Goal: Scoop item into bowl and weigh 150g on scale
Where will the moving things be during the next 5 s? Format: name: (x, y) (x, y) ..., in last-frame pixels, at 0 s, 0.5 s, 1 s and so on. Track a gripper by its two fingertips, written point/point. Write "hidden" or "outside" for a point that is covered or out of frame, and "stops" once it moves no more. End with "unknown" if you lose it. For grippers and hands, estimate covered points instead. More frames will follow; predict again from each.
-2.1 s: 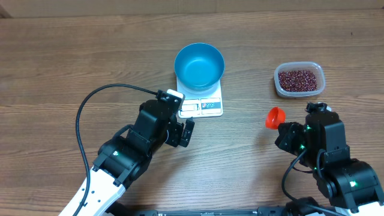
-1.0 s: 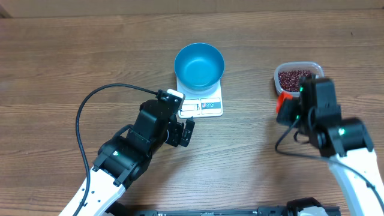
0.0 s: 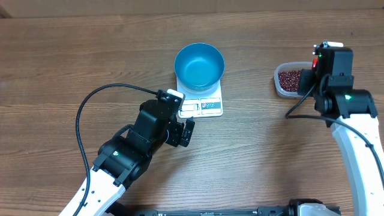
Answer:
orange measuring scoop: (316, 64) (307, 70) (309, 70) (312, 70) hidden hidden hidden hidden hidden (293, 82) (293, 82)
robot's right gripper: (315, 77)/(315, 77) (305, 82)/(305, 82) (307, 80)/(307, 80) (312, 80)/(313, 80) (309, 84)/(309, 84) (306, 84)/(306, 84) (299, 86)/(300, 86) (293, 87)/(293, 87) (292, 87)/(292, 87) (294, 93)/(294, 93) (294, 93)/(294, 93)

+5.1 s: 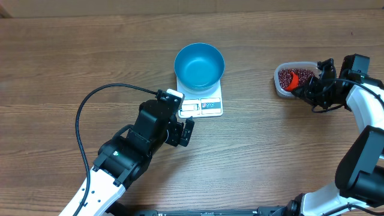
orange measuring scoop: (293, 82) (295, 82) (304, 81) (301, 79) (299, 76) (286, 68) (255, 67) (230, 65) (213, 62) (207, 65) (203, 64)
robot's right gripper: (293, 92)/(294, 93) (295, 91)/(295, 91) (310, 93)/(310, 93) (308, 90)/(308, 90) (306, 87)/(306, 87) (295, 82)/(295, 82) (263, 81)/(263, 81) (241, 75)/(241, 75) (227, 74)/(227, 74) (221, 76)/(221, 76) (220, 74)/(220, 74)

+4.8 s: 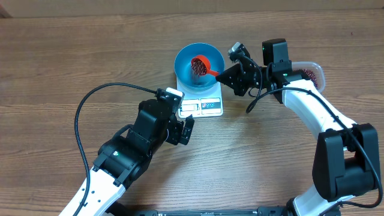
orange measuring scoop: (203, 66) (204, 61) (203, 58) (203, 61) (202, 62) (226, 51) hidden hidden hidden hidden hidden
robot's right gripper: (219, 77)/(219, 77) (221, 71)/(221, 71) (221, 68)/(221, 68) (221, 70)/(221, 70) (220, 72)/(220, 72) (252, 60)/(252, 60) (297, 69)/(297, 69) (306, 81)/(306, 81) (302, 93)/(302, 93) (304, 97)/(304, 97) (294, 96)/(294, 96)

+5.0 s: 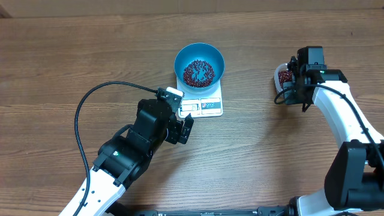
orange measuring scoop: hidden (296, 82) (295, 82) (294, 82) (293, 81) (294, 80) (293, 80) (293, 80) (298, 80) (305, 79) (303, 73)
robot's right gripper: (294, 96)/(294, 96) (294, 95)/(294, 95) (293, 94)/(293, 94) (292, 92)/(292, 92) (295, 91)/(295, 91) (299, 90)/(299, 90) (298, 88)/(298, 88) (298, 87)/(298, 87) (305, 87)/(305, 87) (312, 85)/(312, 85) (311, 81)/(311, 81)

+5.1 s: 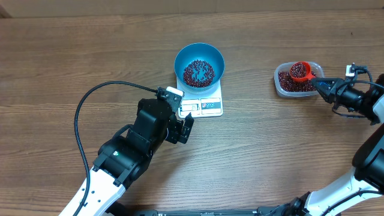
orange measuring scoop: (302, 72) (301, 70) (282, 69) (258, 68) (237, 68) (218, 64) (206, 61) (209, 59) (211, 56) (206, 60) (205, 59)
robot's right gripper: (311, 81)/(311, 81) (311, 79)/(311, 79) (308, 77)/(308, 77) (271, 76)/(271, 76) (249, 76)/(249, 76) (230, 70)/(230, 70) (217, 67)/(217, 67) (221, 68)/(221, 68) (224, 62)/(224, 62) (217, 70)/(217, 70) (218, 66)/(218, 66)

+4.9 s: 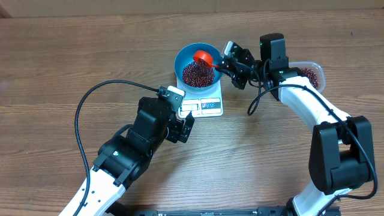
orange measuring scoop: (205, 59) (205, 57) (205, 50) (229, 38) (259, 31) hidden hidden hidden hidden (294, 79) (298, 83)
robot's right gripper: (218, 67)/(218, 67) (218, 64)/(218, 64) (219, 58)/(219, 58) (242, 43)/(242, 43) (281, 57)/(281, 57) (313, 73)/(313, 73) (310, 82)/(310, 82) (315, 86)/(315, 86) (304, 92)/(304, 92) (291, 92)/(291, 92) (299, 91)/(299, 91)

